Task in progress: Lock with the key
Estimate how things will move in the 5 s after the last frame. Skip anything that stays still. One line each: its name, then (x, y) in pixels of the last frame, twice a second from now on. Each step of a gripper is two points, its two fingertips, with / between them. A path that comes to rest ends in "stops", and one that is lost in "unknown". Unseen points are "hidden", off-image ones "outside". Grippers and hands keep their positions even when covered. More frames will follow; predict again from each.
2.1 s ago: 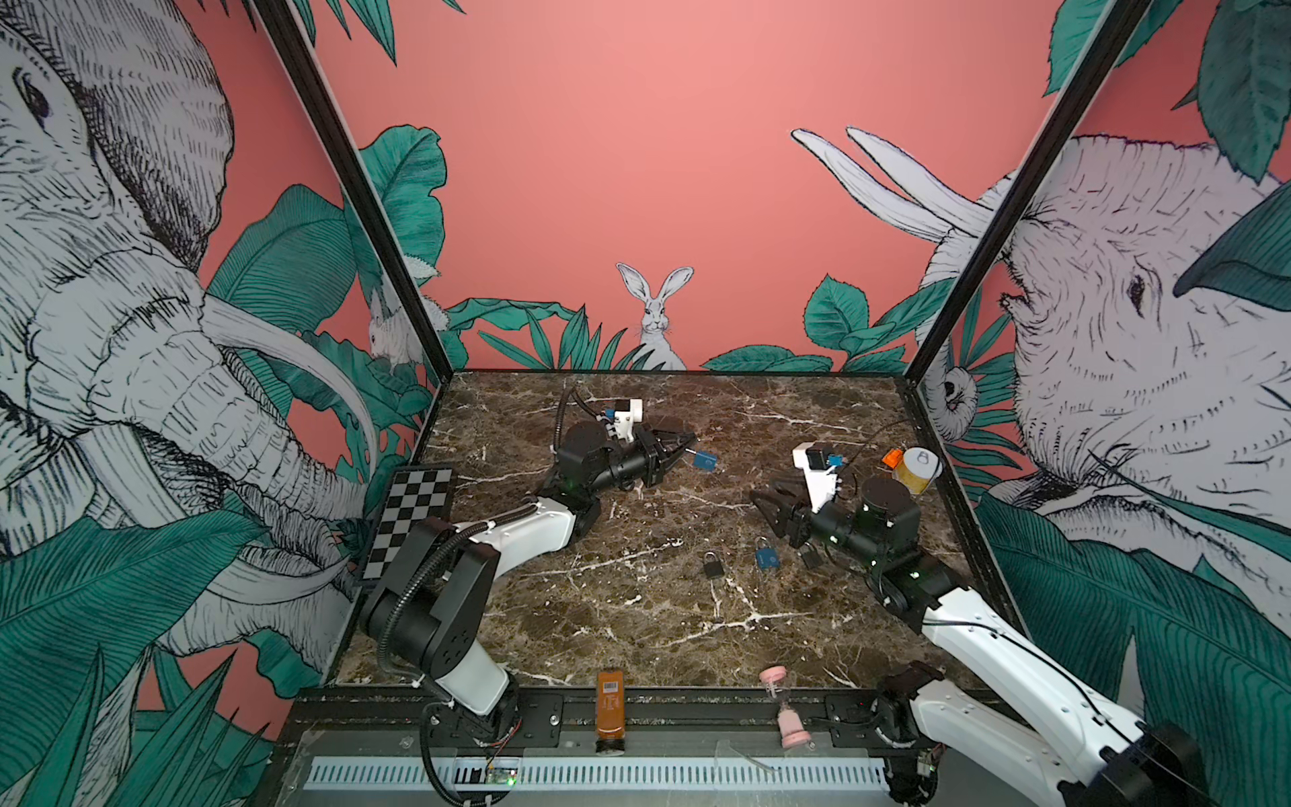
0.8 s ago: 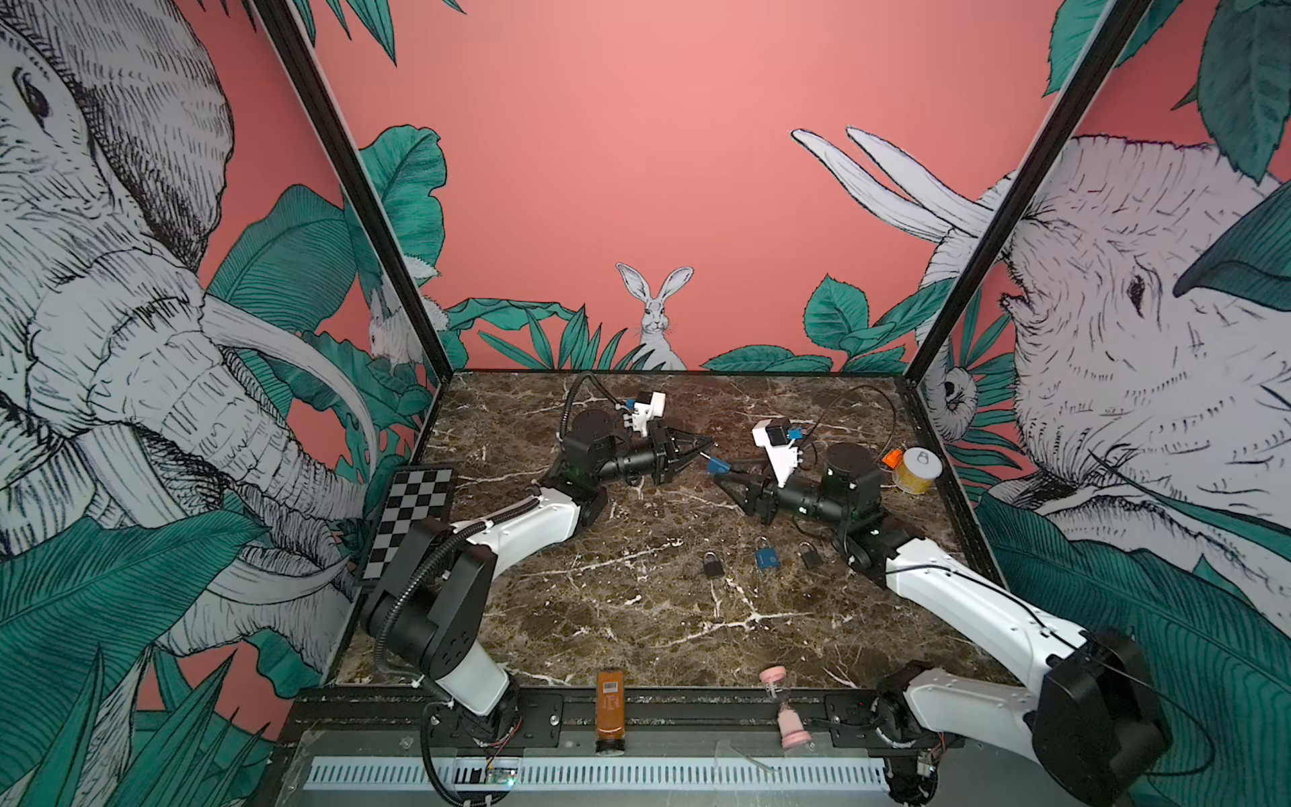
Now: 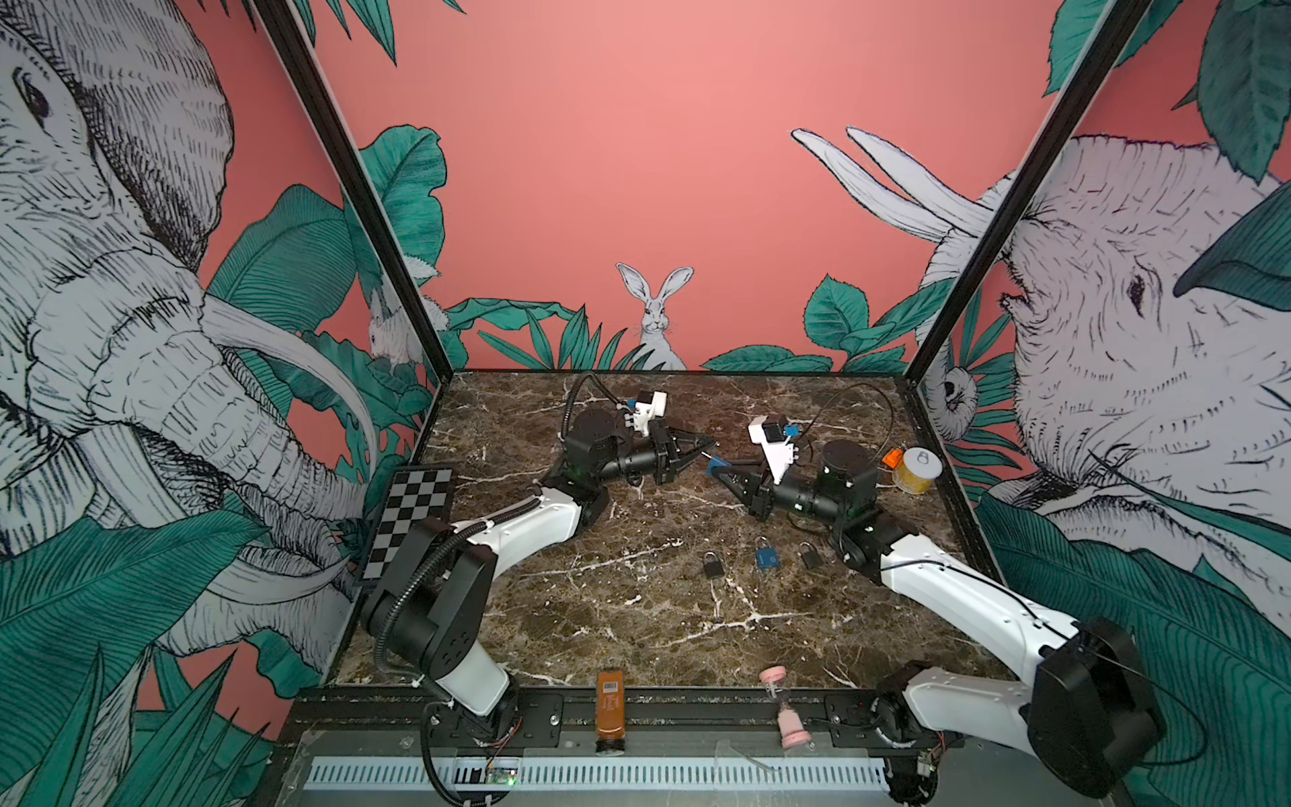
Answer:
blue padlock: (714, 464) (724, 466) (720, 512) (723, 508) (729, 495) (736, 480) (738, 480) (743, 481) (749, 482) (755, 479) (752, 460)
small silver key: (730, 476) (736, 478) (738, 516) (739, 512) (745, 502) (753, 490) (754, 490) (759, 490) (765, 490) (771, 490) (768, 473)
robot's left gripper: (714, 443)/(715, 442) (706, 455)/(716, 439) (690, 428)/(703, 437) (713, 453)/(720, 464) (720, 460)/(722, 465) (723, 459)/(722, 462) (723, 463)/(723, 464) (728, 468)/(728, 468) (734, 473)/(734, 473) (741, 473)/(741, 474) (748, 459)/(749, 460)
robot's right gripper: (713, 470)/(716, 467) (721, 471)/(724, 469) (720, 512)/(722, 513) (721, 507)/(723, 509) (732, 490)/(733, 492) (739, 479)/(739, 481) (741, 480)/(742, 481) (744, 479)/(745, 481) (750, 484)/(751, 485) (753, 483)/(754, 483) (751, 472)/(753, 472)

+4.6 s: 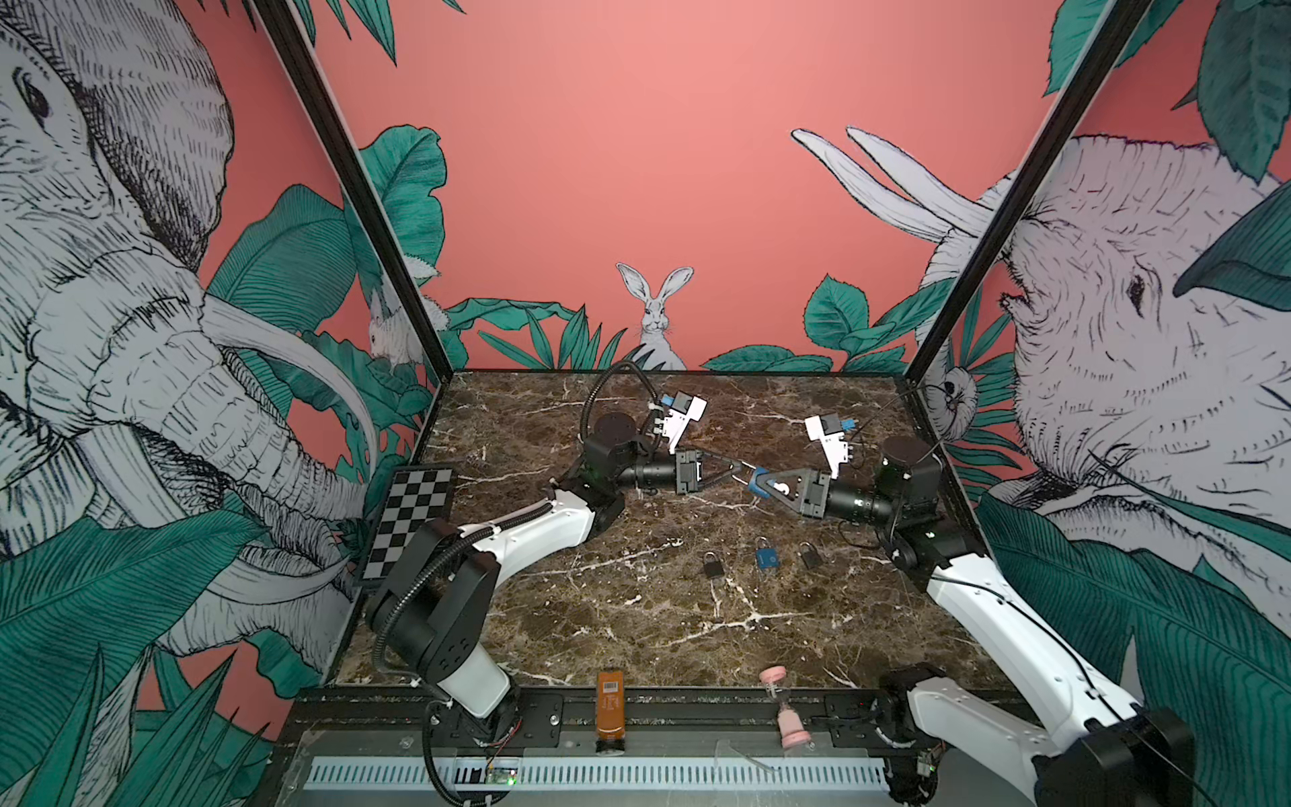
blue padlock: (756, 478) (750, 454) (743, 429) (739, 415) (742, 444) (744, 472) (752, 479) (761, 488) (741, 472) (723, 472) (707, 473)
small silver key: (773, 490) (767, 466) (761, 443) (757, 430) (759, 459) (761, 488) (768, 497) (777, 506) (760, 488) (737, 486) (713, 488)
robot's left gripper: (743, 471)/(744, 471) (747, 453)/(748, 453) (742, 431)/(743, 431) (744, 404)/(744, 404) (741, 436)/(741, 437) (742, 467)/(744, 469) (742, 470)/(744, 472) (752, 478)/(753, 478) (726, 467)/(727, 467) (721, 456)/(722, 456) (703, 442)/(703, 442)
robot's right gripper: (754, 481)/(755, 481) (748, 466)/(749, 466) (742, 443)/(742, 443) (736, 411)/(736, 410) (737, 446)/(737, 445) (740, 473)/(740, 472) (742, 476)/(742, 476) (749, 441)/(750, 441) (769, 448)/(773, 447) (747, 465)/(749, 465) (740, 469)/(741, 470)

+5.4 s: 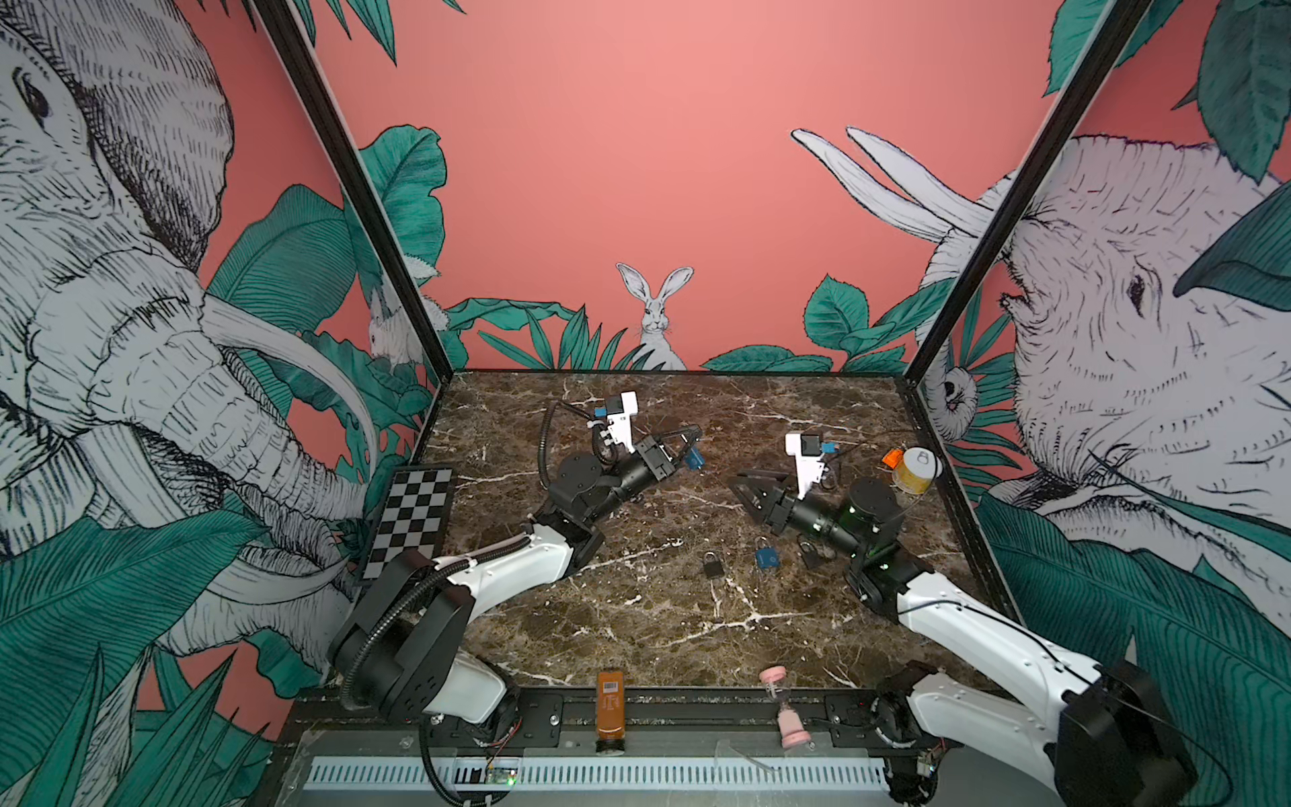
blue padlock: (694, 456) (692, 454) (690, 452) (691, 456) (696, 484) (704, 484) (710, 472) (711, 466) (713, 459) (716, 457) (726, 472)
small silver key: (700, 470) hidden hidden hidden (712, 494) (720, 494) (730, 480) (732, 472) (735, 464) (739, 461) (750, 476)
robot's left gripper: (697, 428)/(697, 427) (693, 426)/(694, 425) (692, 424)/(693, 423) (690, 424)/(691, 422) (658, 405)/(676, 408) (690, 446)/(695, 456) (698, 456)/(700, 460) (699, 458)/(699, 458) (695, 450)/(695, 450) (697, 454)/(698, 453) (698, 461)/(698, 461)
robot's right gripper: (729, 480)/(737, 474) (697, 471)/(707, 461) (683, 466)/(692, 458) (685, 459)/(687, 457) (700, 490)/(701, 491) (710, 491)/(710, 493) (717, 479)/(717, 480) (722, 473)/(723, 474) (722, 459)/(723, 460) (725, 459)/(726, 460) (736, 477)/(736, 477)

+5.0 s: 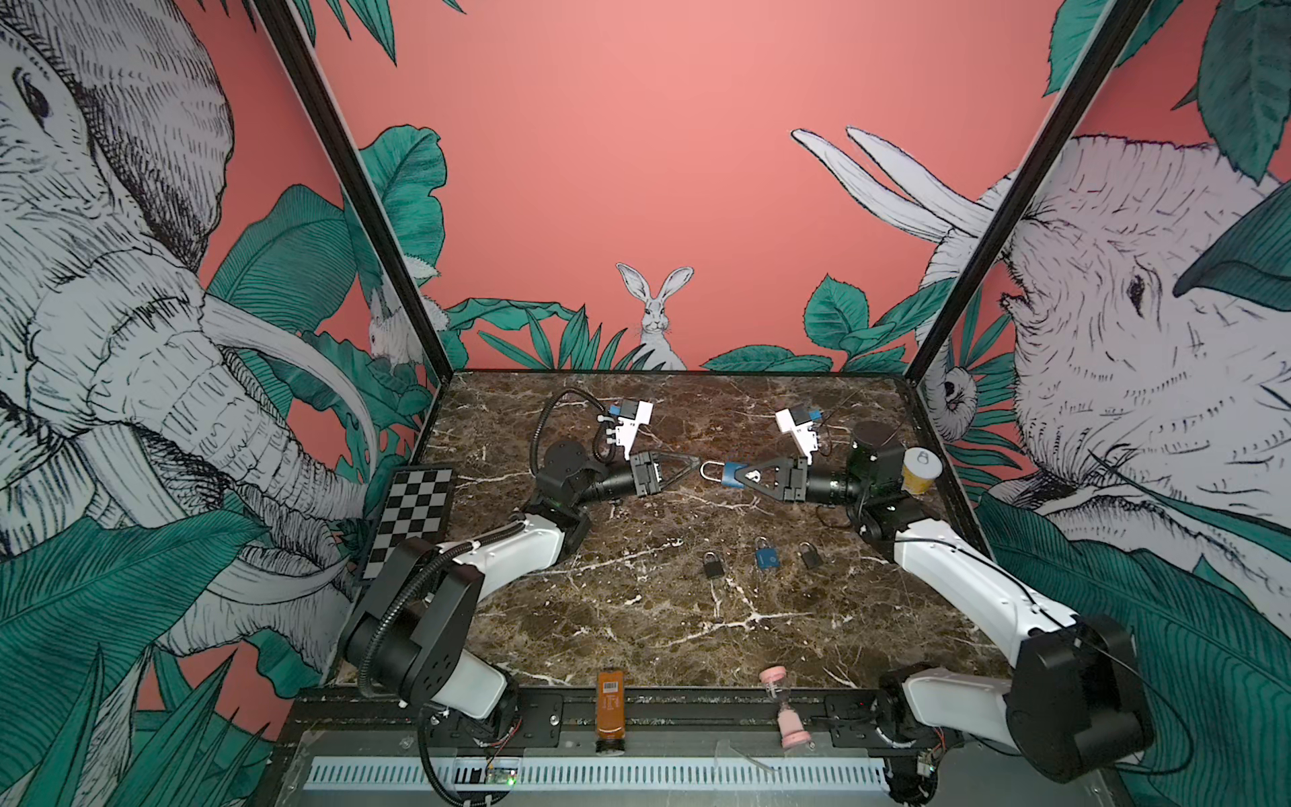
robot's left gripper: (698, 461)/(698, 461) (697, 469)/(700, 469) (704, 469)/(706, 470) (708, 468)/(708, 468) (710, 470)/(711, 470) (708, 466)/(709, 466) (678, 455)/(685, 456) (706, 456)/(710, 456) (729, 455)/(730, 455) stops

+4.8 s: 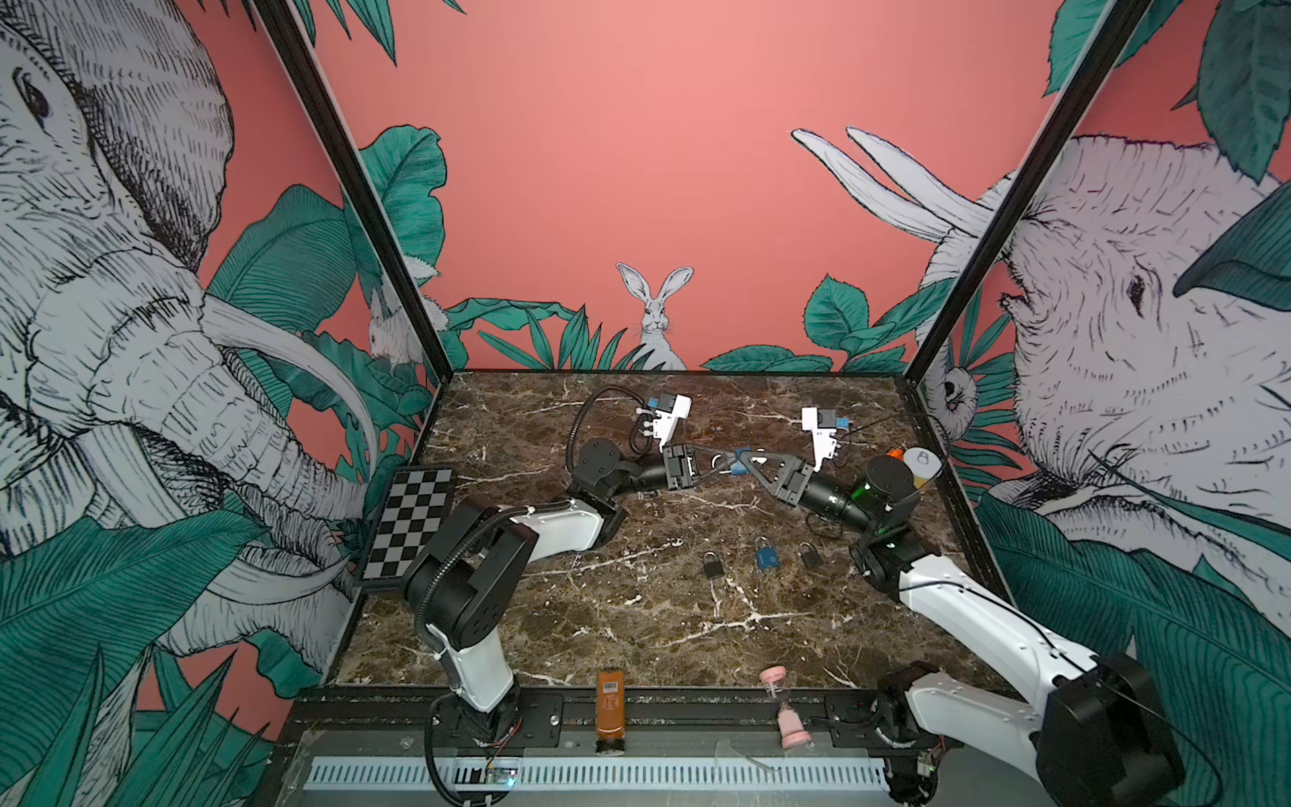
blue padlock: (734, 464) (736, 462) (739, 463) (740, 463) (737, 464) (729, 468) (726, 470) (726, 470) (725, 471) (719, 485) (674, 541)
small silver key: (756, 460) (758, 460) (761, 460) (762, 459) (760, 461) (753, 467) (750, 470) (750, 471) (753, 472) (765, 475) (738, 520)
robot's left gripper: (736, 458)/(736, 458) (739, 458)/(739, 458) (744, 461)/(744, 460) (744, 459)/(744, 459) (739, 462)/(739, 462) (722, 463)/(723, 464) (725, 467)/(725, 469) (726, 467)/(726, 468) (725, 471)/(725, 472) (717, 478)/(719, 479) (660, 541)/(664, 544)
robot's right gripper: (740, 457)/(741, 457) (742, 456)/(743, 455) (746, 457)/(747, 456) (747, 455)/(747, 455) (747, 461)/(750, 461) (757, 466)/(762, 466) (748, 468)/(750, 467) (744, 476)/(744, 476) (747, 480)/(747, 480) (769, 479)/(769, 479) (738, 524)/(738, 524)

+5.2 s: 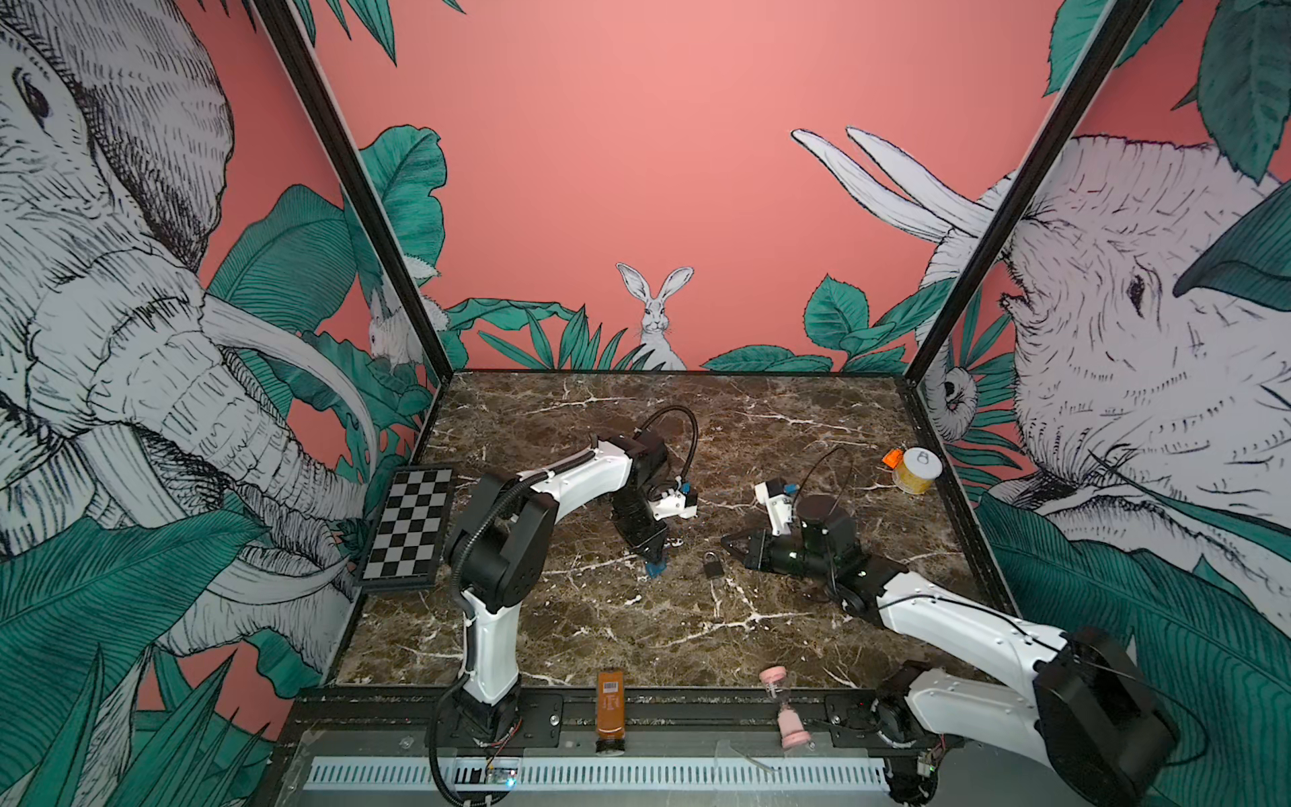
small silver key: (724, 541) (690, 553) (678, 551) stops
robot's left gripper: (655, 559)/(658, 562) (656, 555)/(658, 559) (647, 539)/(661, 563) (632, 497)/(653, 529) (625, 468)/(653, 499) (613, 456)/(649, 483) (545, 440)/(596, 453) (477, 471)/(528, 469) (498, 478)/(545, 480) stops
robot's right gripper: (721, 542)/(721, 542) (690, 553)/(690, 553) (681, 551)/(681, 551) (676, 547)/(679, 549) (672, 550)/(683, 554) (694, 530)/(719, 532) (783, 484)/(833, 486) (788, 484)/(839, 480) (819, 476)/(871, 477) (817, 489)/(865, 487) (834, 500)/(881, 503)

